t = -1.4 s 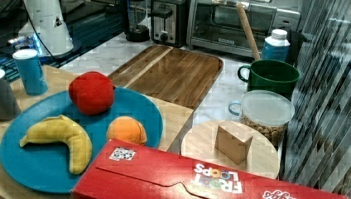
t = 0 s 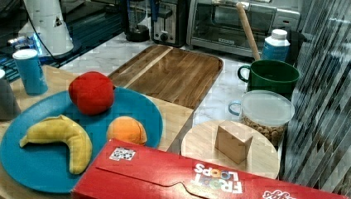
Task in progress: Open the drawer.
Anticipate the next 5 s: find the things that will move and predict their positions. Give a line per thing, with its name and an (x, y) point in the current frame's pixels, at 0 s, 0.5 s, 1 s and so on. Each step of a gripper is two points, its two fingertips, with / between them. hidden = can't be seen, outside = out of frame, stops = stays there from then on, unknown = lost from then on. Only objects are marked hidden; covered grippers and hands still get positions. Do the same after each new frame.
wooden drawer with black handle: hidden hidden hidden hidden hidden hidden hidden hidden (98, 119) (109, 110) (124, 97)
black robot gripper: (127, 30)/(154, 20) (126, 39)/(154, 30) (126, 49)/(153, 39) (124, 59)/(152, 50) (120, 72)/(146, 64) (116, 84)/(139, 78) (115, 89)/(140, 85) (115, 91)/(141, 90) (121, 89)/(148, 90) (134, 79)/(161, 80) (148, 67)/(171, 69)

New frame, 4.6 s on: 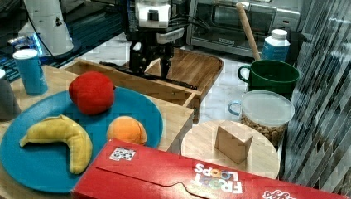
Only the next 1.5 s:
wooden drawer with black handle: (111, 108) (127, 94) (133, 90) (136, 88)
black robot gripper: (137, 77)/(163, 79) (151, 65)/(173, 67) (157, 61)/(177, 63) (160, 59)/(179, 61)

